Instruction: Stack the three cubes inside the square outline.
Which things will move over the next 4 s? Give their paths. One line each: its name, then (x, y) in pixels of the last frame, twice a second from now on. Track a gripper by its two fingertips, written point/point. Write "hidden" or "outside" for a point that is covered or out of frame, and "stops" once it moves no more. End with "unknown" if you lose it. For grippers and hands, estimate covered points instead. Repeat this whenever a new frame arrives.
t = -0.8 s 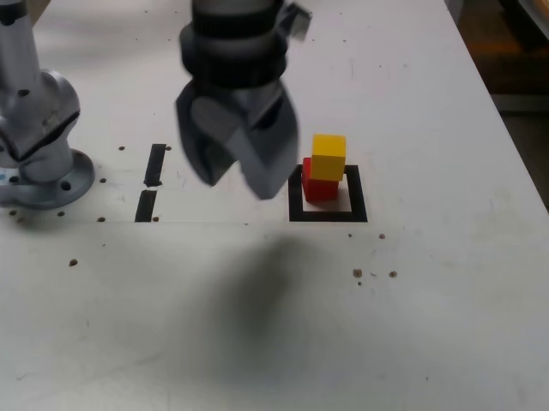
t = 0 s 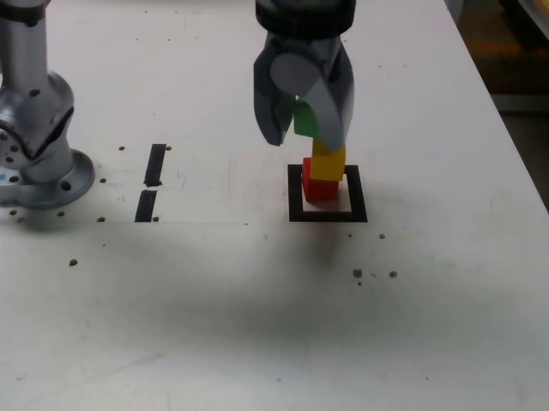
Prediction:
green cube: (312, 114) (332, 128) (333, 122) (331, 125) (336, 126) stops
gripper: (324, 150)/(290, 142) (349, 158)/(315, 151) (351, 152)/(317, 146) (361, 159)/(315, 151) (384, 169)/(311, 155) (369, 116)/(283, 107) (261, 108)/(179, 97) (268, 163)/(191, 157) (265, 173)/(189, 167)

